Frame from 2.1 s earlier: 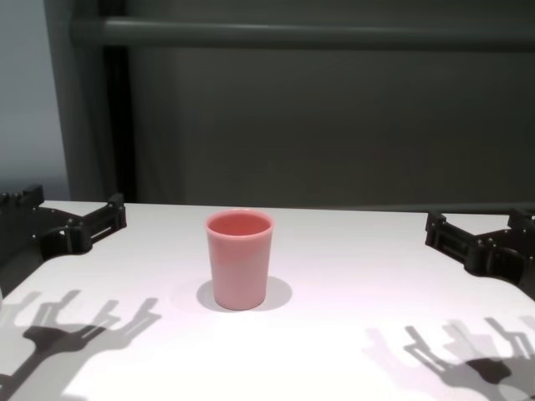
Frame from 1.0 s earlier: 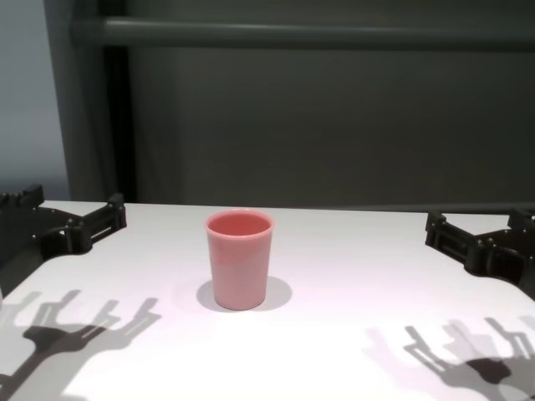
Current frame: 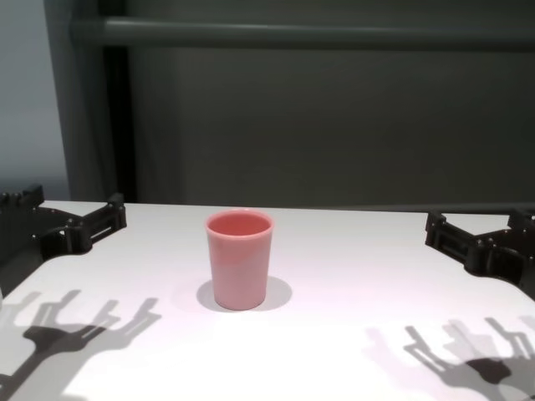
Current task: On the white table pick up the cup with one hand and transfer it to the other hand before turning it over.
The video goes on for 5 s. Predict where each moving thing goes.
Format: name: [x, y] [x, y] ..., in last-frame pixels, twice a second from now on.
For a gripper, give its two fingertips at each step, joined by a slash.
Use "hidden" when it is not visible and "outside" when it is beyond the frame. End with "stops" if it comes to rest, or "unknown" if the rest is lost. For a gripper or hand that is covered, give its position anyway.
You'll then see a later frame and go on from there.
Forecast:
robot's left gripper: [41, 192]/[115, 200] [41, 192]/[115, 200] [41, 192]/[115, 200] [41, 192]/[115, 200] [41, 192]/[115, 200] [41, 192]/[115, 200] [41, 184]/[115, 195] [34, 148]/[106, 173] [53, 103]/[117, 151] [108, 84]/[153, 152] [157, 91]/[179, 170]

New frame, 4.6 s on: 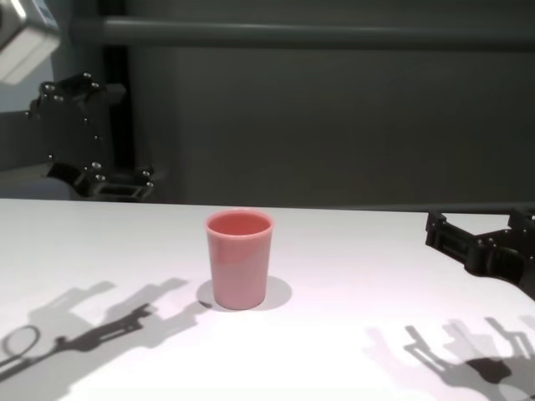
pink cup: [239, 259] [239, 259] [239, 259] [239, 259] [239, 259] [239, 259] [239, 259] [239, 259] [239, 259] [242, 244] [245, 229]
robot's left gripper: [119, 83]/[160, 154] [165, 94]/[182, 175] [193, 122]/[190, 205] [212, 149]/[192, 227] [229, 179]/[194, 251] [237, 210]/[192, 274] [246, 220]/[195, 279] [251, 227]/[200, 280] [244, 247]/[203, 288] [236, 263]/[213, 285] [235, 253]/[229, 261]

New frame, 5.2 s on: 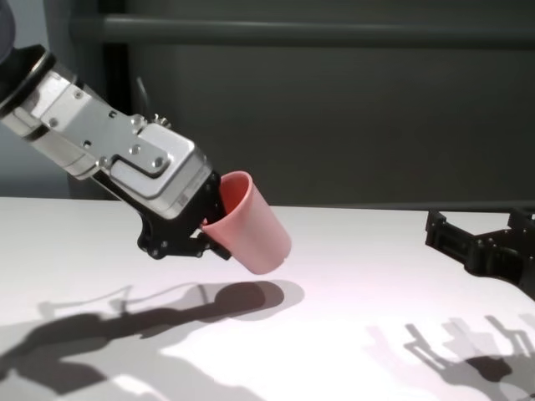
pink cup: [246, 223] [251, 150] [264, 96] [290, 69] [311, 46] [310, 37] [309, 29] [308, 22] stops
robot's left gripper: [239, 243]/[235, 249] [257, 181]/[256, 186] [265, 85]/[266, 90] [295, 64]/[296, 68] [321, 56]/[323, 60] [315, 35]/[317, 39] [316, 30]/[318, 34] stops
robot's right gripper: [437, 210]/[514, 209] [437, 210]/[514, 209] [437, 210]/[514, 209] [437, 210]/[514, 209] [437, 210]/[514, 209] [437, 210]/[514, 209] [437, 210]/[514, 209] [433, 210]/[511, 208] [405, 202]/[476, 207] [381, 186]/[439, 210] [379, 151]/[415, 198]

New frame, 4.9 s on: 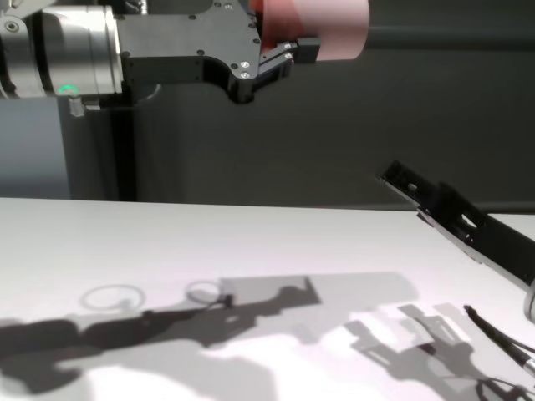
robot's right gripper: [379, 160]/[420, 203] [377, 114]/[395, 173] [373, 75]/[376, 142] [381, 47]/[372, 117] [386, 21]/[368, 93] outside/[355, 73] outside/[351, 56] outside/[352, 45] outside/[353, 46] outside/[350, 58] outside/[345, 56]

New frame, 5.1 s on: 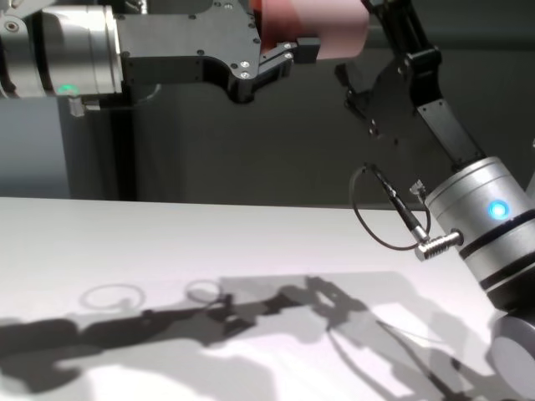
robot's right gripper: outside/[345, 55] outside/[341, 49] outside/[327, 47] outside/[319, 46] outside/[320, 44] outside/[320, 40] stops

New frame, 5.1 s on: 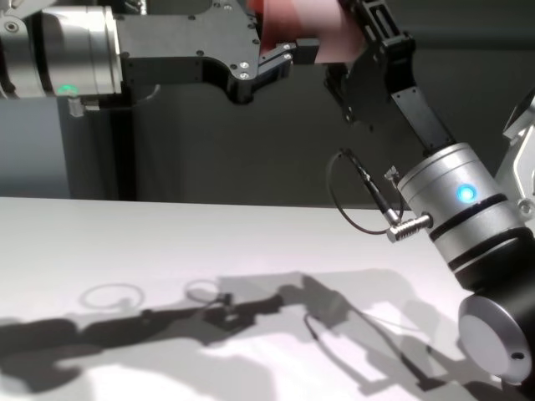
pink cup: [306, 22] [305, 25] [305, 25] [309, 23] [320, 20] [343, 14] [370, 13] [391, 17] [413, 21] [425, 23] [423, 23]
robot's left gripper: [320, 28]/[322, 35] [322, 19]/[330, 41] [319, 7]/[337, 55] [314, 0]/[339, 64] outside/[338, 66] outside/[338, 66] [313, 0]/[338, 66] [313, 0]/[338, 66] outside/[336, 65] outside/[295, 55] [153, 4]/[201, 48]
robot's right gripper: outside/[321, 38] outside/[320, 39] outside/[320, 38] outside/[325, 34] outside/[338, 28] outside/[365, 22] outside/[394, 19] outside/[426, 25] outside/[446, 32] stops

